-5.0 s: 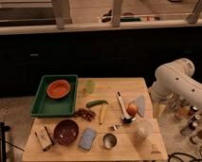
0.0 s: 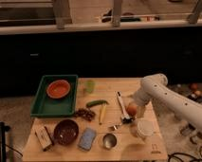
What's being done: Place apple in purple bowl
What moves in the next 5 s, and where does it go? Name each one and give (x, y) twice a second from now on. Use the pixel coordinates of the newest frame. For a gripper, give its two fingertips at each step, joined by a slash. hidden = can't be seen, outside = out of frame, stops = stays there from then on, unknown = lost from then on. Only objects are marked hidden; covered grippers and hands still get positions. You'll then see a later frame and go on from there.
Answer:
red apple: (132, 109) (132, 109) (132, 109) (132, 109) (132, 109) (131, 108) (131, 106) (130, 105) (129, 104) (129, 102) (128, 101)
robot's right gripper: (138, 117)/(129, 99) (138, 118)/(128, 100) (138, 118)/(128, 101) (138, 119)/(128, 101) (135, 115)/(129, 105) (132, 111)/(131, 109) (132, 110)/(131, 109) (133, 107)/(133, 105) (133, 102)/(132, 101) (133, 106)/(127, 97) (128, 104)/(124, 99)

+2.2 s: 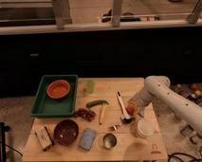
red apple: (132, 109) (131, 107) (130, 106) (130, 105) (129, 103) (128, 102) (126, 101) (121, 103) (116, 104) (111, 106) (106, 107)
robot's right gripper: (134, 114)/(130, 106) (132, 110)/(131, 109) (132, 109)/(132, 108) (133, 105)/(133, 104) (133, 102)/(131, 99) (131, 107)/(125, 98) (126, 102)/(125, 100) (120, 103)/(119, 102) (115, 106)/(114, 105) (113, 107)/(111, 106) (109, 107)/(108, 105)

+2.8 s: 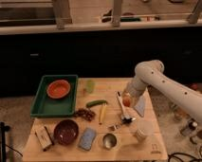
red apple: (128, 101) (123, 102) (118, 104) (113, 105) (108, 107) (103, 108) (98, 110) (93, 111) (88, 113) (83, 114) (76, 116)
robot's right gripper: (128, 104)/(124, 99) (121, 104)/(120, 102) (117, 106)/(116, 104) (113, 108)/(111, 106) (110, 107)/(108, 106) (106, 107)/(105, 106) (101, 108)/(100, 107) (97, 110)/(95, 110) (89, 113)/(87, 112) (81, 115)/(79, 115) (74, 118)/(72, 117)

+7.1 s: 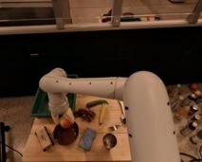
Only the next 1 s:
robot's right gripper: (63, 125)/(60, 125) (62, 125)/(60, 125) (67, 125)/(55, 126)

